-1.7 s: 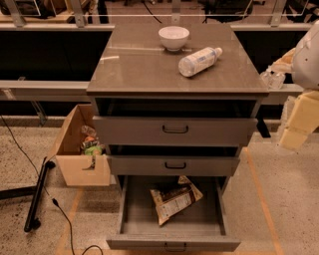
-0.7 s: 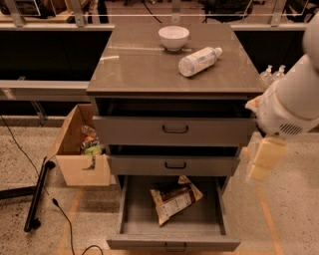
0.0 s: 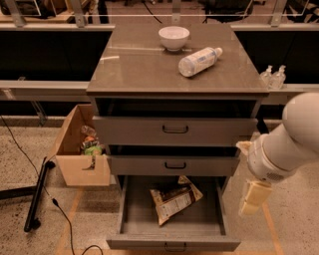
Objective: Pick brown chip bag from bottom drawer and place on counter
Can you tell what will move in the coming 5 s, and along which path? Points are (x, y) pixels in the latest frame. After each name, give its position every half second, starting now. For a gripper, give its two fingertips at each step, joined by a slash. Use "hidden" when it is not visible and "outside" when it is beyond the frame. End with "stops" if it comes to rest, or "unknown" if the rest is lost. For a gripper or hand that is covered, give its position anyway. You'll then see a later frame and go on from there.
robot gripper: (236, 144)/(242, 215) (230, 166)/(233, 232) (227, 174)/(225, 238) (226, 178)/(220, 239) (230, 183)/(218, 242) (229, 187)/(214, 238) (224, 189)/(207, 233) (218, 189)/(200, 228) (214, 188)/(197, 226) (209, 186)/(194, 224) (202, 184)/(190, 222)

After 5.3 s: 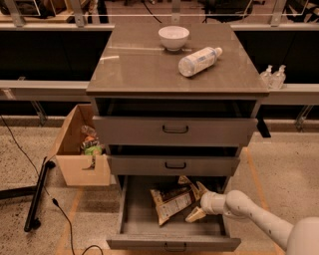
brown chip bag: (175, 200) (175, 200) (175, 200) (175, 200) (175, 200) (173, 201) (174, 200) (180, 199) (187, 198) (194, 201) (200, 203)
robot gripper: (197, 182)/(186, 220) (191, 182)/(182, 218) (186, 181)/(177, 216) (184, 181)/(176, 215) (182, 183)/(175, 213) (180, 191)/(175, 206) (178, 193)/(175, 203) (183, 195)/(181, 202) (188, 197)/(187, 201) (196, 200)/(194, 203) (202, 201)/(200, 205)

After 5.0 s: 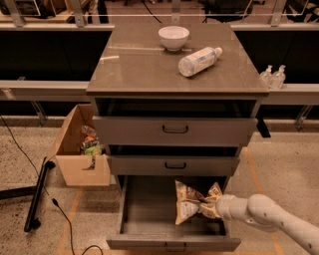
brown chip bag: (200, 203) (201, 202) (201, 201) (208, 198) (214, 191) (223, 175) (228, 162) (232, 142) (235, 123) (232, 103) (216, 81)
robot gripper: (202, 201)/(200, 205) (204, 199)/(203, 204) (206, 198)/(204, 204) (214, 194)/(211, 201) (223, 188)/(220, 197) (235, 170)/(230, 179) (241, 156)/(236, 165) (246, 134)/(241, 144) (251, 112)/(245, 124) (248, 90)/(242, 102) (228, 68)/(222, 79)

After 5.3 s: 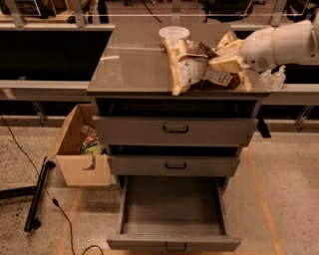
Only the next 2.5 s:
brown chip bag: (206, 67) (194, 63) (182, 59) (175, 57) (177, 60) (178, 62)
robot gripper: (215, 53)/(209, 63) (202, 49)/(196, 59) (189, 45)/(183, 55) (186, 40)/(178, 56) (202, 32)/(187, 68) (212, 26)/(192, 76)

